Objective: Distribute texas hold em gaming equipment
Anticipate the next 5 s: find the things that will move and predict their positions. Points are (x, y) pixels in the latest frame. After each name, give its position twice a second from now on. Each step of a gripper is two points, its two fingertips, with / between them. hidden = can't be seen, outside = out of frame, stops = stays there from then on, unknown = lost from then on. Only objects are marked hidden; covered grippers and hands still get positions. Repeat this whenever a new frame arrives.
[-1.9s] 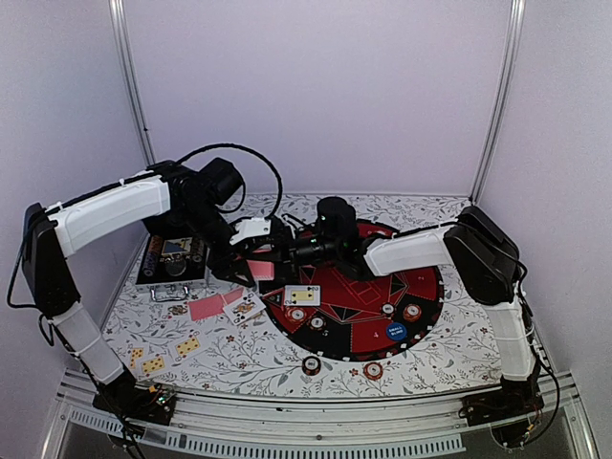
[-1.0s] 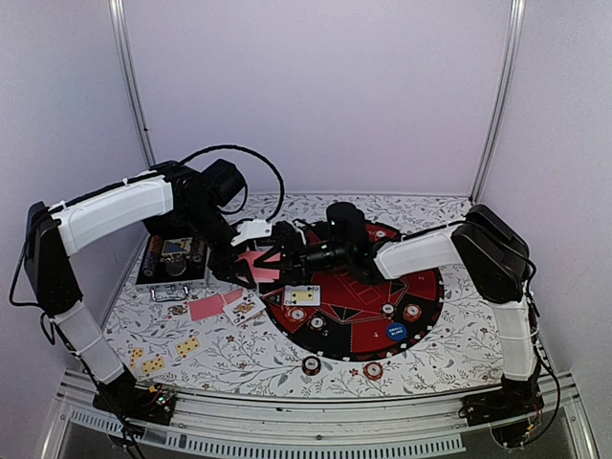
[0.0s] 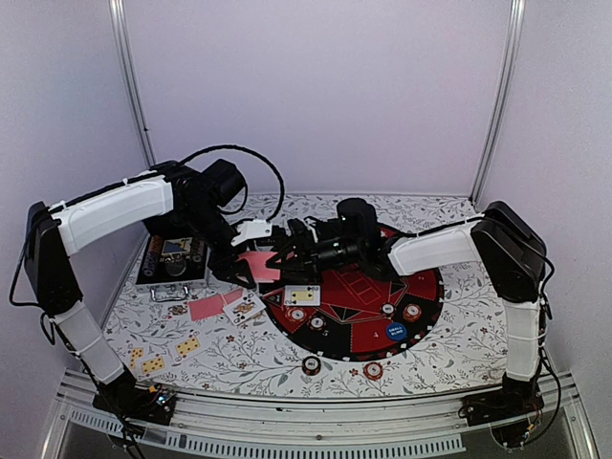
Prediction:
red-backed playing card: (261, 266) (261, 266) (265, 265) (280, 263) (314, 266) (351, 298) (362, 317) stops
robot's right gripper: (270, 264)/(273, 271) (274, 265)/(276, 268) (281, 266)/(281, 266) (291, 266)/(291, 266) (331, 262)/(331, 263) (370, 300)/(370, 300) (374, 302)/(388, 311) (327, 251)/(344, 268) (267, 261)/(282, 282) (246, 259)/(260, 281) (246, 266)/(256, 285)

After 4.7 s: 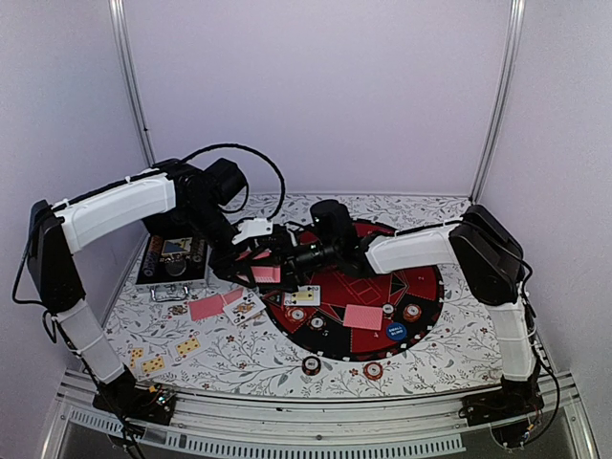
red-backed playing card: (257, 265) (262, 266) (267, 266) (272, 266) (272, 265) (271, 264) (271, 265) (274, 264) (306, 246) (308, 239) (298, 246)
robot's right gripper: (244, 264)/(258, 286) (255, 267)/(264, 284) (266, 267)/(273, 280) (279, 265)/(282, 273) (294, 265)/(296, 268) (299, 260)/(305, 274) (284, 257)/(288, 269) (284, 264)/(284, 264) (329, 243)/(329, 244) (314, 236)/(314, 236) (305, 250)/(306, 251)

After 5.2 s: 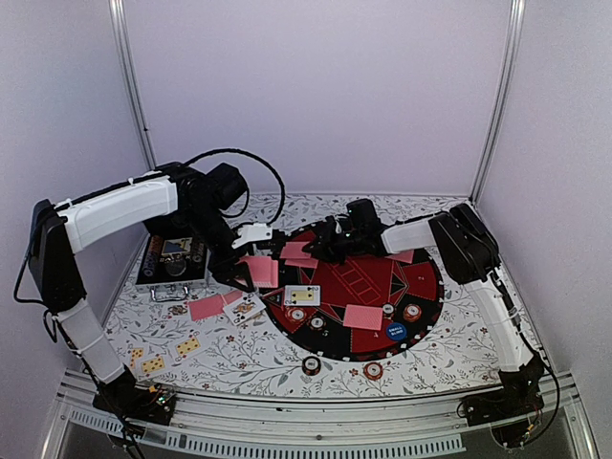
robot's right gripper: (304, 249)/(307, 253) (306, 238)/(317, 249) (301, 241)/(314, 258) (271, 258)/(282, 277) (249, 259)/(259, 279) (245, 260)/(253, 279) (260, 262)/(265, 277) (273, 262)/(276, 273) (277, 259)/(283, 276) (258, 250)/(264, 270) (248, 263)/(256, 282)

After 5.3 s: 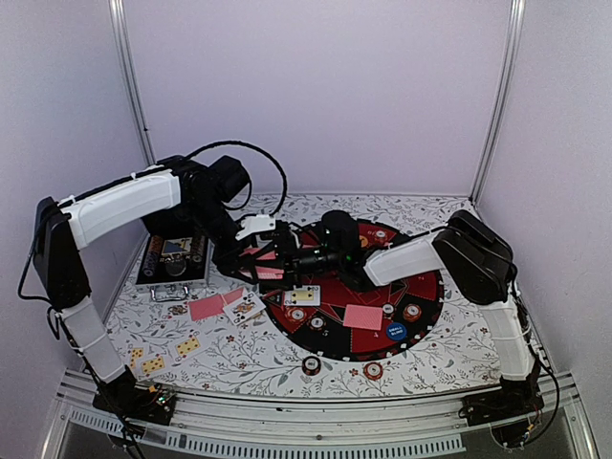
red-backed playing card: (264, 261) (273, 261) (287, 262) (313, 259) (363, 244) (396, 238) (397, 249) (398, 252) hidden hidden hidden
robot's right gripper: (249, 263)/(255, 279) (273, 260)/(276, 274) (285, 263)/(286, 269) (303, 257)/(304, 261) (368, 232)/(368, 234) (394, 232)/(395, 234) (398, 236)/(407, 244) (405, 214)/(422, 227) (326, 247)/(339, 264) (269, 263)/(281, 282) (249, 261)/(259, 281)

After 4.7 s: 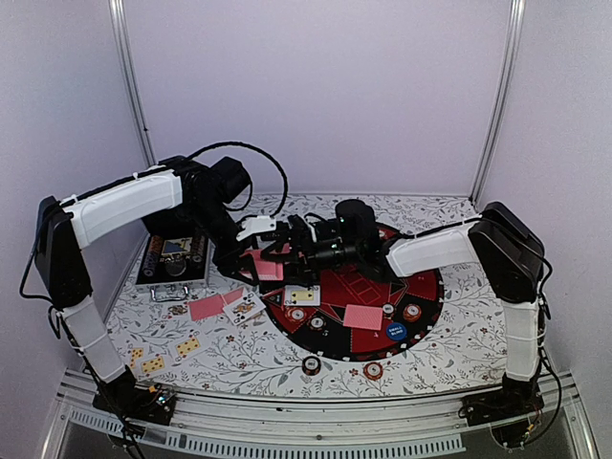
red-backed playing card: (260, 263) (260, 263) (260, 263) (263, 264) (270, 263) (273, 263) (273, 264) (301, 266) (351, 289) (366, 309) (367, 318)
face-up hearts playing card: hidden hidden (247, 353) (245, 372) stops
robot's right gripper: (262, 256)/(273, 276) (244, 262)/(253, 281) (240, 261)/(247, 278) (255, 265)/(260, 279) (258, 264)/(263, 277) (274, 262)/(278, 271) (285, 260)/(286, 263) (313, 260)/(313, 261) (370, 281)/(370, 282) (385, 308)/(385, 309) (389, 287)/(401, 297)

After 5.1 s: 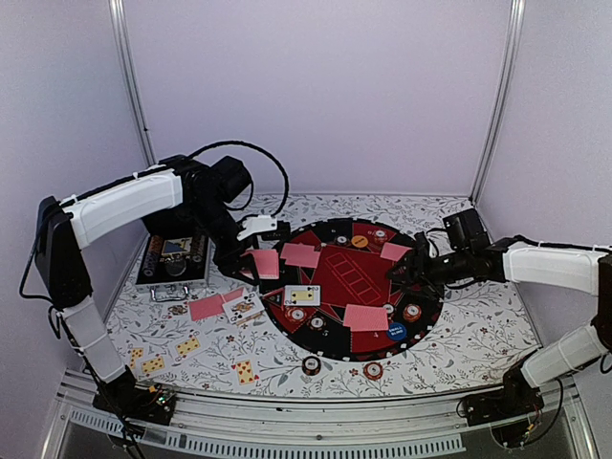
red-backed playing card: (262, 262) (263, 261) (263, 261) (263, 261) (264, 262) (270, 264) (276, 263) (277, 262) (292, 260) (330, 244) (361, 215)
robot's right gripper: (385, 276)/(400, 290) (309, 259)/(322, 278) (261, 263)/(275, 283) (244, 260)/(256, 280) (247, 260)/(256, 279) (260, 261)/(266, 276) (275, 262)/(279, 272) (288, 266)/(290, 271) (308, 264)/(308, 265) (349, 247)/(350, 247) (368, 216)/(368, 217)

